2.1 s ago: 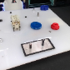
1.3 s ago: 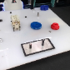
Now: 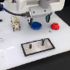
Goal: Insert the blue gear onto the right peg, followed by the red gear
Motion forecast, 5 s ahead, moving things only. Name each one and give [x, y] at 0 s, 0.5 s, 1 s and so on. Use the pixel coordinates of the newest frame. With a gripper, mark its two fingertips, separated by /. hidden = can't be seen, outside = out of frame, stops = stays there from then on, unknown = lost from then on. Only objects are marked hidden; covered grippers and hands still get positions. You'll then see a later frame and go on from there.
blue gear: [36, 26] [36, 26] [36, 26] [36, 26] [36, 26] [36, 26] [37, 25] [38, 24] [40, 22] [42, 23] [43, 29]
gripper: [26, 26]/[43, 25] [26, 31]/[42, 29] [25, 31]/[42, 29] [23, 28]/[39, 26] [23, 28]/[39, 26] [23, 28]/[39, 27] [26, 29]/[37, 28] [27, 27]/[38, 26] [29, 23]/[41, 22] [29, 23]/[44, 22] [29, 31]/[45, 29]

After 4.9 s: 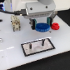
blue gear: [43, 27] [43, 37] [43, 41] [44, 37] [43, 37] [43, 37] [43, 37] [43, 37] [43, 38] [42, 38] [43, 38]
gripper: [29, 29]/[45, 27] [29, 40]/[45, 38] [28, 44]/[45, 42] [29, 41]/[45, 39] [28, 39]/[45, 37] [27, 41]/[43, 39] [27, 41]/[43, 40] [29, 39]/[45, 37] [28, 41]/[43, 39] [28, 41]/[44, 39] [30, 40]/[46, 38]

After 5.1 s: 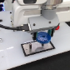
blue gear: [43, 38] [42, 39] [43, 39] [44, 39] [44, 39] [44, 40] [44, 40] [43, 42] [43, 43] [43, 44] [43, 44]
gripper: [30, 40]/[46, 38] [28, 42]/[44, 40] [30, 42]/[46, 40] [31, 42]/[47, 40] [31, 43]/[46, 40] [30, 43]/[46, 41] [30, 44]/[45, 42] [30, 46]/[45, 44] [30, 49]/[45, 47] [30, 44]/[48, 42] [31, 36]/[54, 34]

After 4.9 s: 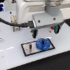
red gear: [55, 26] [55, 26] [55, 26] [55, 26] [55, 26] [55, 26] [55, 26] [55, 26] [56, 26] [59, 24] [60, 20]
gripper: [30, 38]/[53, 35] [35, 30]/[56, 28] [43, 25]/[61, 23] [50, 23]/[66, 22] [50, 28]/[65, 26] [48, 30]/[64, 29] [47, 31]/[63, 29] [47, 32]/[62, 31] [50, 32]/[60, 31] [54, 29]/[61, 28] [55, 24]/[63, 23]

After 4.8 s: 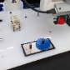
red gear: [61, 21] [59, 19] [56, 19] [54, 26] [52, 32] [48, 37] [46, 40] [46, 40] [46, 41] [46, 40] [47, 39]
gripper: [56, 25]/[64, 24] [52, 22]/[62, 21] [48, 21]/[59, 20] [45, 27]/[57, 26] [42, 37]/[55, 35] [38, 43]/[50, 41] [36, 45]/[47, 44] [35, 45]/[47, 44] [36, 46]/[47, 44] [36, 46]/[47, 44] [37, 42]/[49, 41]

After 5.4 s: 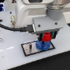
red gear: [47, 37] [46, 40] [46, 41] [46, 39] [46, 39] [45, 40] [45, 40] [45, 39] [44, 41] [44, 42] [44, 43]
gripper: [37, 41]/[48, 40] [35, 44]/[47, 43] [35, 46]/[47, 44] [36, 42]/[48, 41] [35, 45]/[47, 43] [35, 45]/[46, 44] [35, 45]/[47, 44] [34, 43]/[46, 42] [34, 46]/[46, 44] [34, 49]/[45, 47] [28, 50]/[49, 48]

